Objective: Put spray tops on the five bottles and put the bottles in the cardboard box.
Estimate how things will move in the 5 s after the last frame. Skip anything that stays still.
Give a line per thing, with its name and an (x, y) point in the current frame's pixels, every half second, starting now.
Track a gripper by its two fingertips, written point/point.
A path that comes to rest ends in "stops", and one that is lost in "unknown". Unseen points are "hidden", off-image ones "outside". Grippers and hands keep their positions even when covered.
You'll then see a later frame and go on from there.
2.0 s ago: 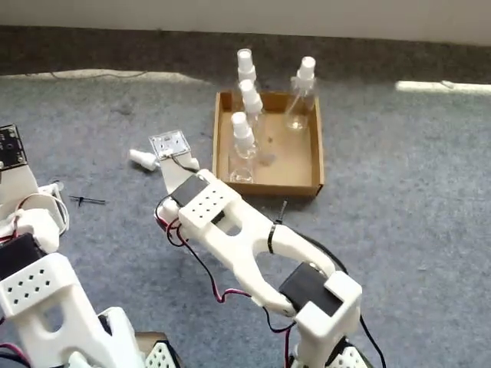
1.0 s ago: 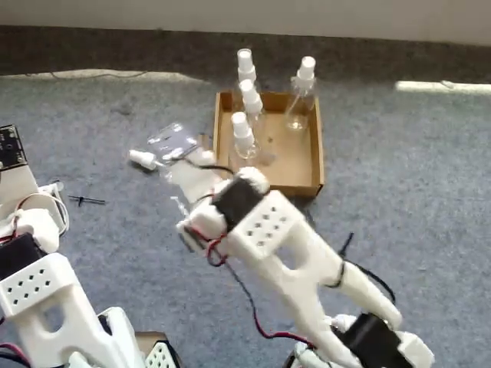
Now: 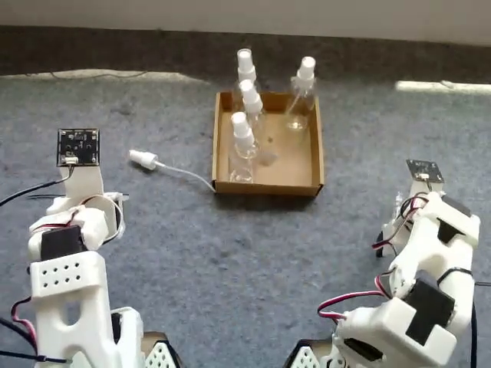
clear plastic bottle: (404, 214) hidden hidden hidden hidden hidden hidden hidden hidden hidden (260, 222)
white spray top with tube: (155, 163) (155, 163) (155, 163) (155, 163) (155, 163) (155, 163) (155, 163) (152, 166) (137, 143) (122, 120) (132, 104)
left gripper: (99, 218)/(110, 217) (99, 218)/(110, 217) (99, 218)/(110, 217) (99, 218)/(110, 217) (94, 204)/(107, 202) (90, 191)/(104, 188) (114, 153)/(144, 140) (130, 168)/(144, 156) (116, 136)/(137, 125) (101, 105)/(129, 95) (113, 81)/(147, 74)
right gripper: (392, 217)/(417, 225) (396, 198)/(421, 207) (400, 179)/(424, 188) (396, 196)/(420, 205) (400, 193)/(424, 202) (404, 190)/(428, 199) (394, 159)/(421, 162) (393, 161)/(420, 162) (337, 178)/(366, 171) (281, 195)/(312, 181) (234, 212)/(266, 192)

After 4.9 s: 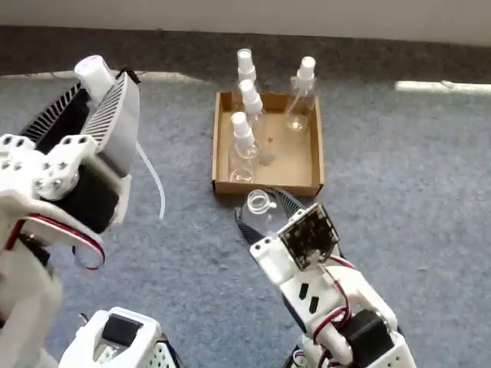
clear plastic bottle: (262, 219) (251, 235) (249, 238) (250, 234) (262, 223) (275, 212) (275, 211) (278, 209) (285, 190) (292, 162) (299, 134)
white spray top with tube: (110, 102) (219, 112) (249, 116) (253, 121) (265, 148) (276, 175) (275, 177) (278, 177) (286, 161) (294, 134) (301, 107)
left gripper: (89, 80)/(124, 71) (209, 87)/(239, 89) (240, 91)/(270, 96) (246, 99)/(274, 104) (257, 128)/(286, 137) (265, 155)/(299, 172) (251, 139)/(294, 160) (240, 127)/(282, 145) (208, 142)/(244, 155) (161, 171)/(188, 176) (115, 200)/(131, 197)
right gripper: (236, 209)/(269, 189) (226, 226)/(253, 205) (224, 230)/(251, 208) (224, 225)/(255, 203) (236, 212)/(270, 191) (248, 199)/(285, 180) (248, 198)/(285, 178) (251, 193)/(290, 176) (259, 172)/(298, 160) (270, 142)/(305, 134) (280, 112)/(312, 107)

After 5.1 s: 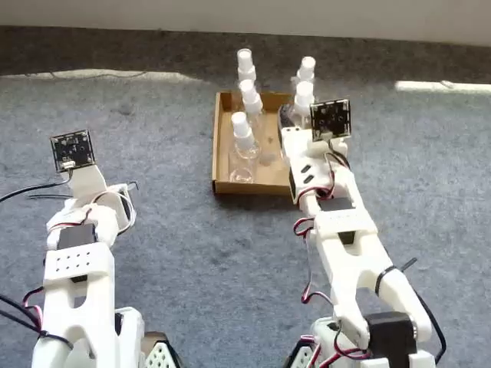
clear plastic bottle: (300, 129) (299, 134) (298, 140) (298, 143) (300, 143) (299, 146) stops
white spray top with tube: (303, 102) (302, 108) (301, 114) (302, 117) (307, 116) (307, 122) (306, 127) stops
left gripper: (106, 205)/(120, 201) (106, 205)/(120, 201) (106, 205)/(120, 201) (106, 205)/(120, 201) (106, 205)/(120, 201) (106, 205)/(120, 201) (106, 205)/(120, 201) (106, 205)/(120, 201) (104, 204)/(120, 199) (98, 198)/(124, 189) (94, 190)/(130, 180)
right gripper: (282, 106)/(313, 102) (282, 111)/(312, 107) (282, 116)/(311, 113) (284, 119)/(313, 116) (287, 117)/(320, 116) (286, 117)/(321, 116) (285, 115)/(322, 114) (289, 103)/(327, 102) (303, 98)/(338, 99) (320, 157)/(338, 157) (331, 196)/(338, 196)

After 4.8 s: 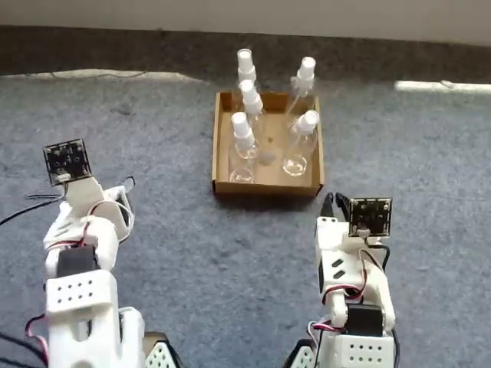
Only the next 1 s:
left gripper: (94, 195)/(127, 183) (99, 200)/(132, 189) (115, 255)/(135, 248)
right gripper: (330, 192)/(338, 192) (329, 206)/(337, 206) (330, 251)/(337, 251)

